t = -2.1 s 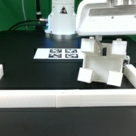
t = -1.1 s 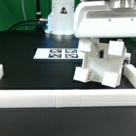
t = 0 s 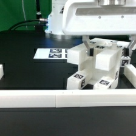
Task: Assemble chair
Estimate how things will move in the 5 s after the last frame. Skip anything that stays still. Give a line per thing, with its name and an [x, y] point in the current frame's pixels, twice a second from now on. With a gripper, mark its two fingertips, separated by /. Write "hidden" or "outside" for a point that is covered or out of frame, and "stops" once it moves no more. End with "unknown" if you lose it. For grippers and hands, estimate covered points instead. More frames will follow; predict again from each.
gripper: [94, 58]/[124, 58] [94, 31]/[122, 30] [88, 27]/[115, 25] [90, 26]/[114, 24] [91, 28]/[115, 26] [79, 33]/[101, 29] [73, 36]/[94, 33] [67, 39]/[86, 36] [70, 43]/[89, 41] [69, 44]/[88, 42] [78, 47]/[97, 45]

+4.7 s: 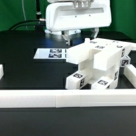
white chair assembly: [98, 64] [98, 64] [101, 64] [103, 65] stops
gripper: [72, 46]/[91, 43] [79, 48]/[99, 45] [86, 51]/[107, 48] [87, 51]/[109, 48] [84, 48]/[106, 45] [103, 39]/[125, 36] [105, 39]/[127, 36] [112, 42]/[133, 39] [115, 46]/[134, 44] [117, 55]/outside [117, 57]/[135, 55]

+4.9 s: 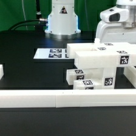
white tagged cube nut: hidden hidden hidden hidden hidden hidden hidden hidden hidden [128, 38] [128, 32]
gripper: [117, 57]/[135, 55] [118, 59]/outside [117, 62]/outside [116, 62]/[135, 61] [116, 62]/[135, 61] [117, 62]/outside [117, 62]/outside [122, 62]/[130, 62] [124, 58]/[132, 57] [123, 36]/[132, 35] [121, 32]/[130, 30]

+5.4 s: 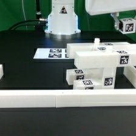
white chair assembly: [103, 65] [103, 65] [103, 65] [103, 65] [103, 65] [104, 65] [102, 65] [97, 65] [97, 66] [96, 66] [96, 66]
white tagged cube nut: [127, 26] [122, 25] [116, 28] [111, 32] [111, 37] [111, 40] [109, 42] [103, 44] [102, 44] [101, 44] [99, 44]
gripper: [121, 29]/[132, 27] [113, 28]/[123, 26] [110, 32]/[120, 29] [104, 36]/[112, 34] [104, 40]/[111, 38] [105, 43]/[112, 41] [103, 45]/[110, 43] [96, 47]/[104, 45] [96, 47]/[103, 45] [94, 47]/[105, 45] [93, 46]/[105, 46]

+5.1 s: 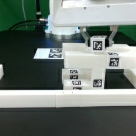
white tagged cube nut: [98, 44] [100, 44] [100, 44] [100, 44] [100, 44] [99, 44] [97, 45] [97, 45] [97, 45] [100, 45] [103, 45]
gripper: [93, 46]/[105, 46] [90, 46]/[110, 46] [84, 47]/[115, 45] [86, 48]/[111, 43] [87, 49]/[107, 43] [93, 47]/[101, 45] [90, 47]/[102, 46] [90, 47]/[103, 47] [93, 46]/[104, 47] [98, 46]/[105, 47] [95, 45]/[113, 47]

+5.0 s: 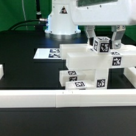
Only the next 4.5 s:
gripper: [95, 45]/[113, 47] [91, 45]/[119, 46] [88, 46]/[119, 44] [88, 48]/[112, 45] [94, 47]/[107, 46] [94, 47]/[107, 47] [96, 47]/[107, 47] [102, 47]/[107, 49] [105, 49]/[110, 52] [99, 49]/[116, 52]

